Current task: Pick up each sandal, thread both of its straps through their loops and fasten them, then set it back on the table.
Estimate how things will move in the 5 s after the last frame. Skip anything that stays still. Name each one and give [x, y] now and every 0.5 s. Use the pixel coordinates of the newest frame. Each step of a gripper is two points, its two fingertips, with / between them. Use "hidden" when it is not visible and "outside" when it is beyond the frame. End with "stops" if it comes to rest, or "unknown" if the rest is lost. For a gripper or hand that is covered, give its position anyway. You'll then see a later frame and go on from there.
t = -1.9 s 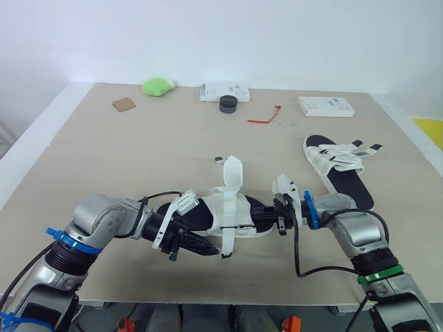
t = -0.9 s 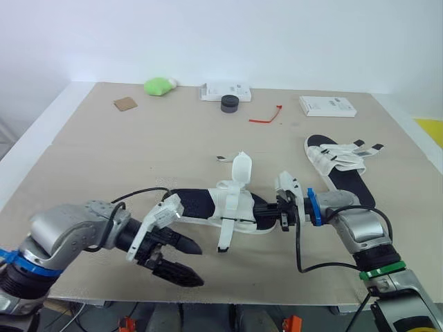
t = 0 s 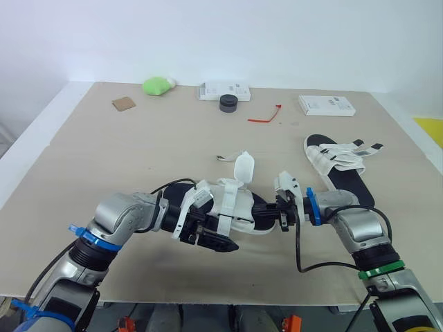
white and black strap sandal: [220, 206] [220, 206] [220, 206] [232, 195] [236, 192] [236, 193] [235, 193] [233, 193] [235, 193] [237, 192] [233, 196]
left gripper: [239, 248]/[228, 231] [231, 238]/[228, 235] [232, 223]/[230, 222] [235, 172]/[233, 174] [240, 171]/[238, 174] [248, 168]/[242, 176] [231, 157]/[223, 168] [203, 165]/[199, 166] [210, 179]/[205, 170] [217, 193]/[211, 174] [219, 204]/[213, 184]

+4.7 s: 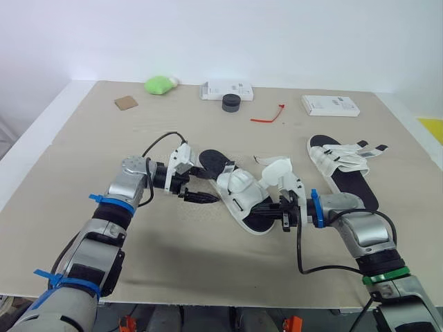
white and black strap sandal: [238, 192] [230, 198] [223, 205] [216, 214] [212, 218] stops
left gripper: [220, 199]/[213, 176] [218, 207]/[213, 189] [216, 215]/[214, 203] [215, 228]/[213, 219] [212, 236]/[211, 227] [199, 257]/[197, 226] [199, 224]/[195, 222] [202, 213]/[198, 217] [203, 210]/[201, 213] [201, 204]/[199, 206] [215, 198]/[213, 201]
right gripper: [249, 210]/[251, 214] [248, 212]/[250, 216] [247, 213]/[248, 217] [245, 219]/[246, 223] stops

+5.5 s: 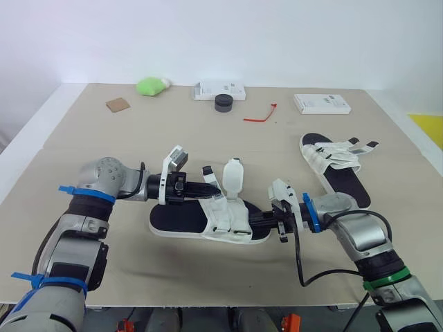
left gripper: [221, 191]/[218, 194] [220, 198]/[217, 200] [226, 191]/[217, 201] [216, 178]/[208, 187] [222, 174]/[218, 185] [227, 180]/[223, 189] [231, 177]/[224, 185] [238, 165]/[228, 175] [244, 150]/[234, 163] [246, 154]/[236, 168] [245, 154]/[240, 160]

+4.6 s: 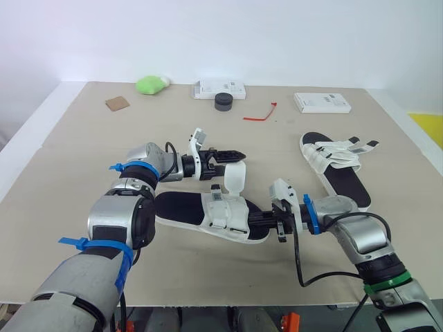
white and black strap sandal: [214, 214] [214, 214] [213, 213] [215, 213] [212, 221] [211, 224] stops
left gripper: [246, 156]/[236, 170] [245, 153]/[241, 158] [251, 157]/[248, 159] [244, 192]/[243, 190] [235, 225]/[232, 217] [233, 233]/[237, 218] [232, 235]/[246, 213] [230, 241]/[249, 214] [224, 261]/[229, 240] [221, 276]/[215, 260] [233, 265]/[228, 257]

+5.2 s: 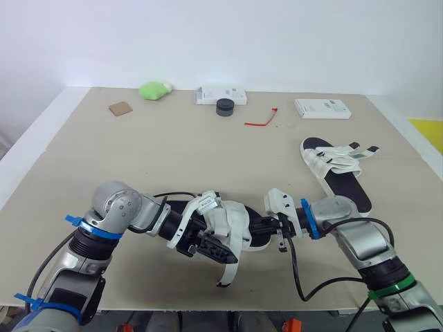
left gripper: [237, 261]/[233, 256] [240, 250]/[237, 249] [238, 216]/[235, 216] [234, 210]/[231, 211] [231, 204]/[228, 205] [230, 201]/[228, 202] [234, 211]/[231, 211] [241, 211]/[238, 211] [248, 210]/[243, 211] [252, 209]/[245, 211] [255, 209]/[249, 211]

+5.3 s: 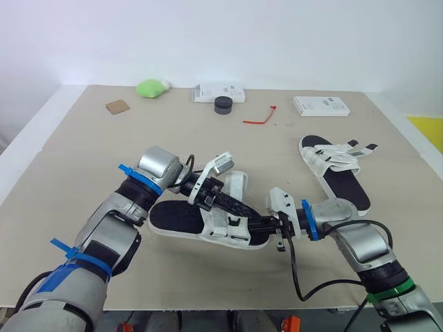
left gripper: [259, 216]/[252, 218] [262, 228]/[256, 227] [262, 221]/[258, 223] [258, 225]/[255, 226] [257, 229]/[255, 230] [257, 233]/[254, 234] [254, 239]/[252, 238] [253, 244]/[251, 240] [250, 255]/[246, 242] [252, 244]/[249, 236] [255, 234]/[252, 231]

